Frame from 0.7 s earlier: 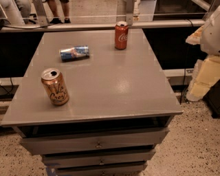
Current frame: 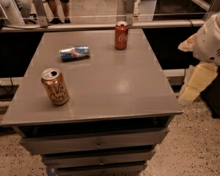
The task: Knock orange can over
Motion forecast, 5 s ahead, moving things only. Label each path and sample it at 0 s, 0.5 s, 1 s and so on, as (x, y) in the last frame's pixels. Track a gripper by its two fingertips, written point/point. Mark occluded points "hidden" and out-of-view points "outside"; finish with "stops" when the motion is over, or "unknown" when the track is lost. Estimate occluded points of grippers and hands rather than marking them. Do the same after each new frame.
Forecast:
orange LaCroix can: (55, 87) (55, 87) (55, 87) (55, 87) (55, 87) (55, 87) (55, 87) (55, 87) (54, 86) (54, 84) (64, 78)
robot gripper: (183, 101)/(180, 47) (155, 95)/(159, 47) (127, 89)/(138, 48) (109, 84)/(124, 48) (107, 85)/(122, 48) (89, 88)/(102, 51) (72, 91)/(83, 54) (57, 96)/(67, 58) (49, 96)/(57, 67) (47, 94)/(53, 75) (58, 88)/(63, 69)

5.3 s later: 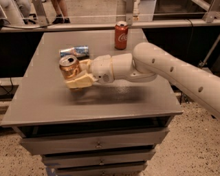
orange LaCroix can: (72, 73) (87, 60) (96, 57) (102, 60) (107, 67) (106, 70) (102, 74) (97, 77) (92, 81) stops
robot gripper: (67, 83)/(72, 64) (83, 70)/(86, 52) (94, 67)/(95, 50) (102, 70)/(102, 53) (108, 77)/(106, 59) (107, 80)/(105, 62) (107, 84)/(103, 62) (107, 88)/(101, 60) (108, 92)/(98, 59) (108, 93)/(101, 57) (111, 93)/(108, 52)

